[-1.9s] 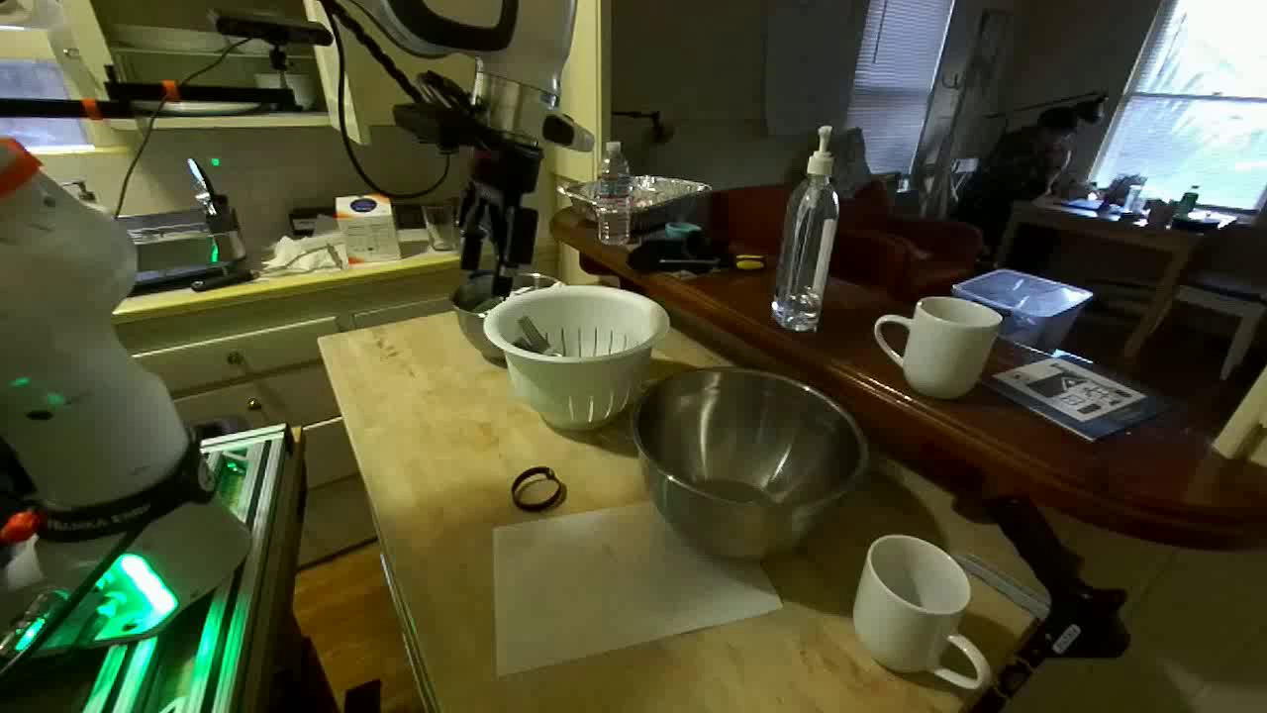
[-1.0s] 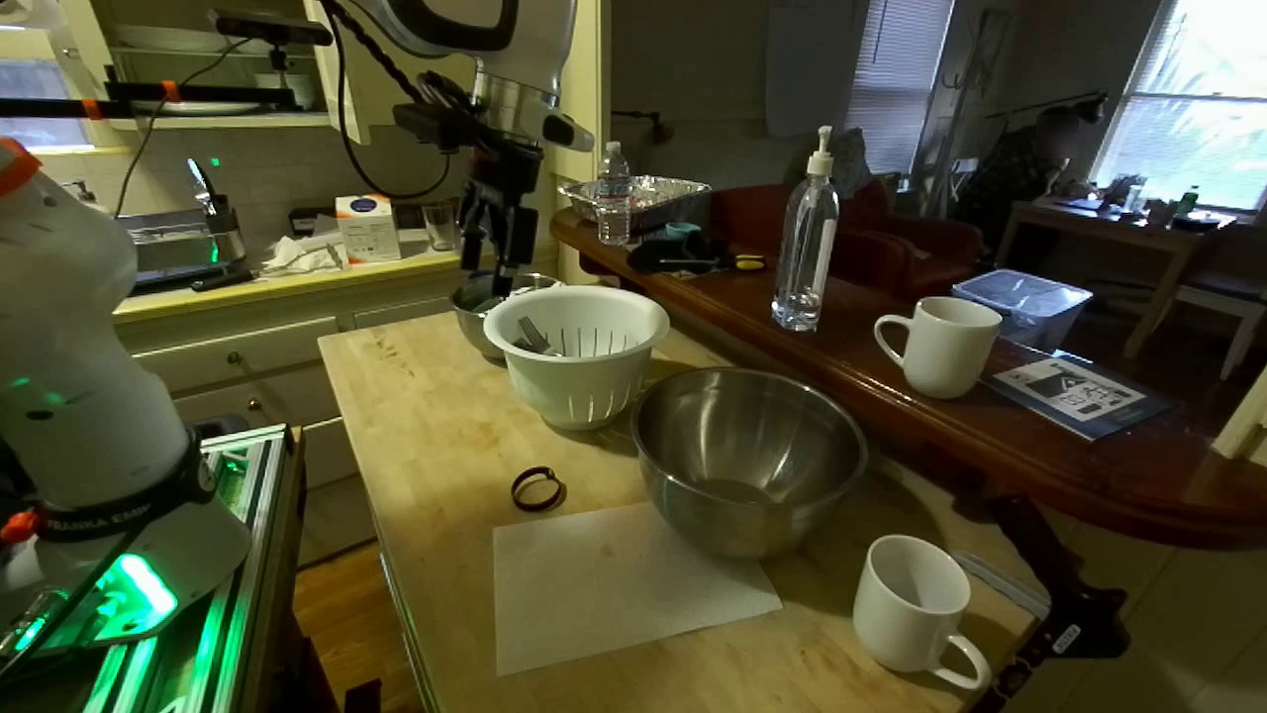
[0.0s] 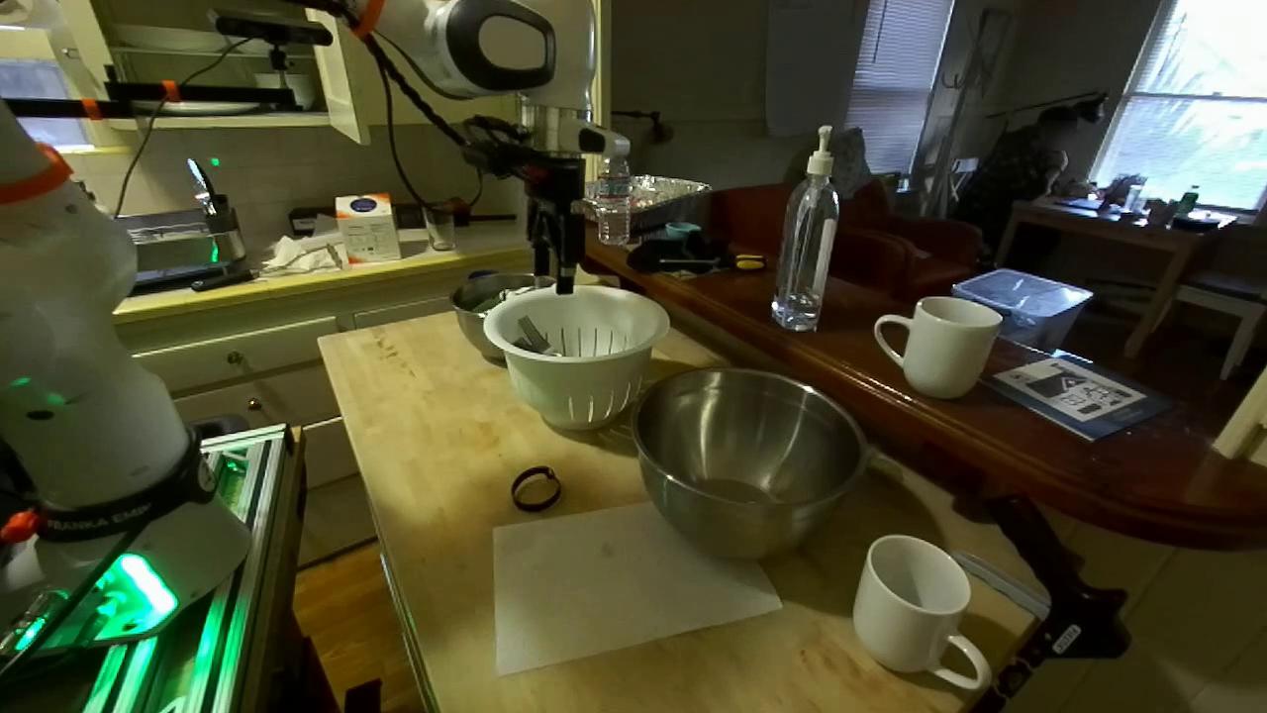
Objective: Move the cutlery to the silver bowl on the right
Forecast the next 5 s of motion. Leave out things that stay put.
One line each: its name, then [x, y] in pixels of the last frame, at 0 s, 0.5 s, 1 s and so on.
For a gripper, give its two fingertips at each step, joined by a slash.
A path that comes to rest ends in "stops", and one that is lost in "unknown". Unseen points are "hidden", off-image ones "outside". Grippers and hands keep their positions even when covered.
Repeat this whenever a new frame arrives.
gripper: [565, 293]/[542, 277] [559, 321]/[549, 303] [552, 332]/[556, 311] [543, 361]/[561, 335] [535, 369]/[553, 351] [538, 367]/[552, 355] [555, 342]/[569, 328] [560, 311]/[574, 296] [552, 321]/[565, 302] [554, 360]/[575, 327] [561, 361]/[583, 328]

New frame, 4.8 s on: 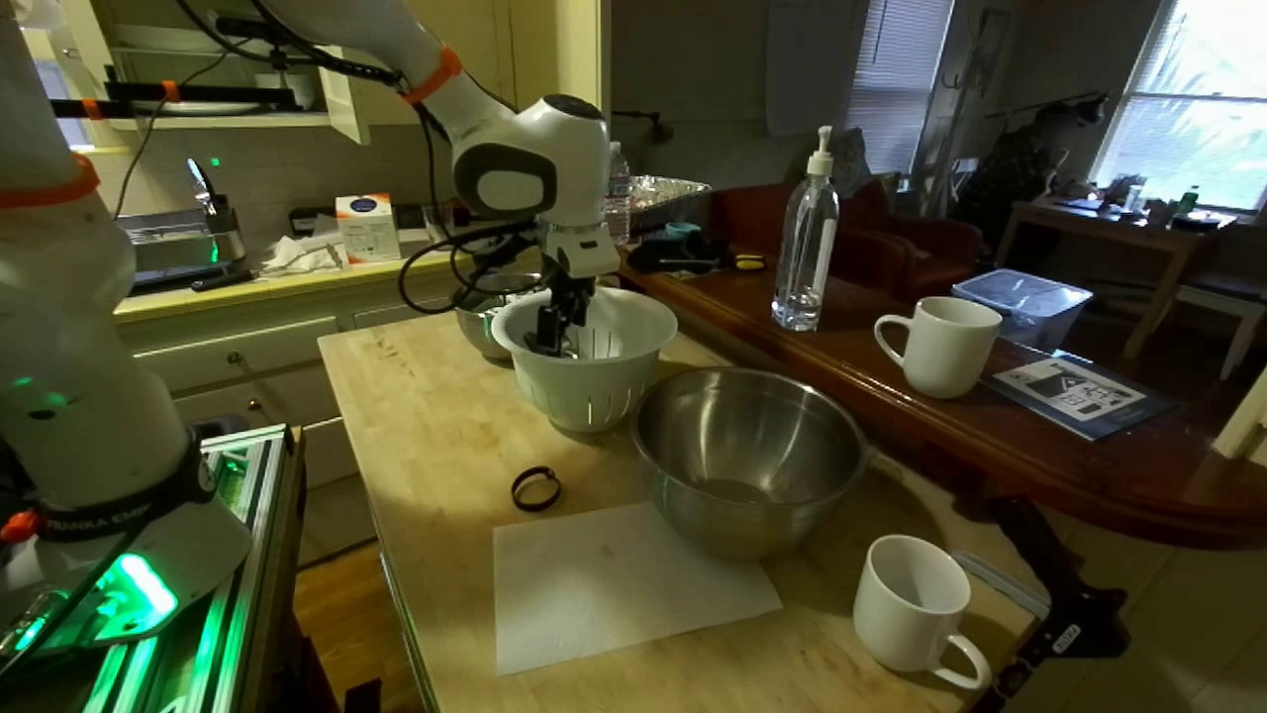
bundle of silver cutlery: [564, 368] [564, 368] [561, 368] [557, 368] [558, 366] [561, 364] [559, 357] [550, 343] [559, 310] [581, 266] [589, 258]
gripper: [555, 359]/[577, 327] [571, 364]/[592, 333] [556, 370]/[579, 341] [540, 390]/[559, 372] [550, 386]/[553, 384] [552, 379]/[555, 377] [532, 331]/[534, 329] [511, 314]/[514, 312] [517, 286]/[519, 283] [531, 234]/[534, 232] [547, 237]/[550, 234]

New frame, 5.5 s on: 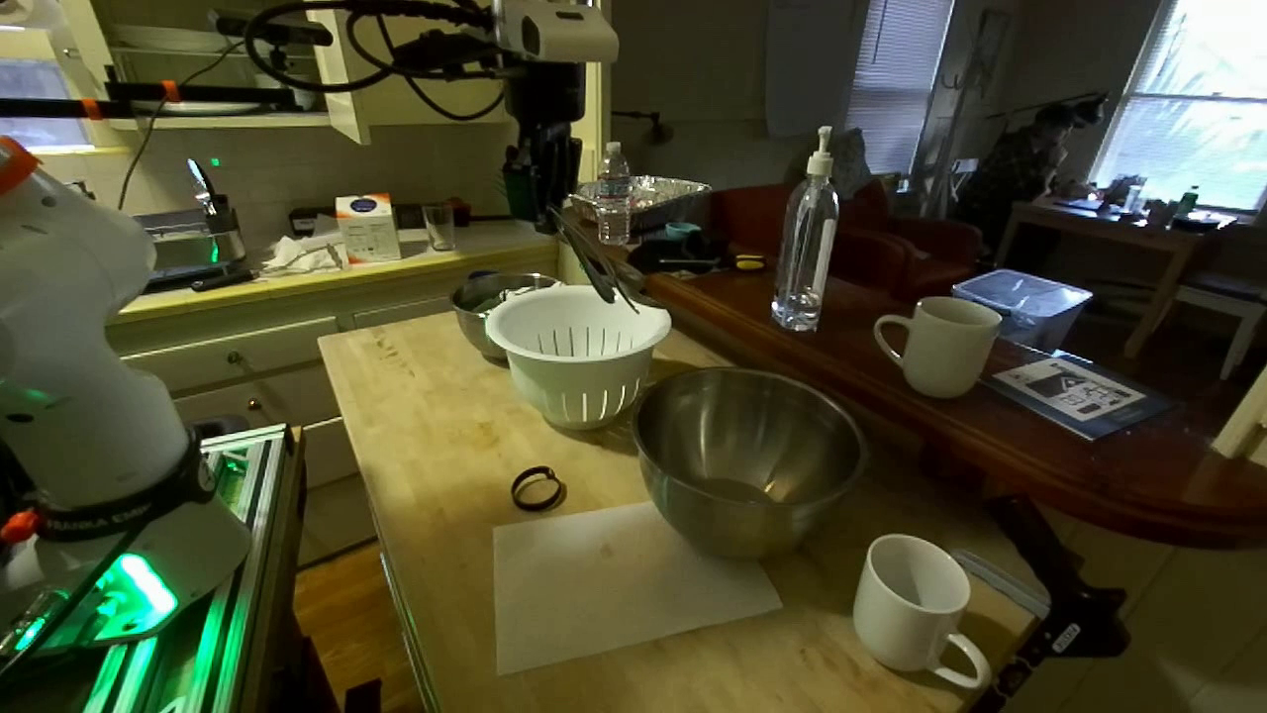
bundle of silver cutlery: [592, 259] [648, 241] [677, 299] [685, 343] [685, 422] [728, 413] [737, 402] [728, 415] [713, 443] [704, 463] [712, 473]
gripper: [546, 241]/[549, 238] [604, 226]/[606, 224] [631, 278]/[635, 276] [636, 311]/[640, 308] [640, 411]/[645, 407] [692, 386]/[695, 381] [695, 386]/[698, 382] [686, 390]/[688, 386] [672, 422]/[675, 418] [668, 436]/[671, 433] [666, 442]/[678, 431]

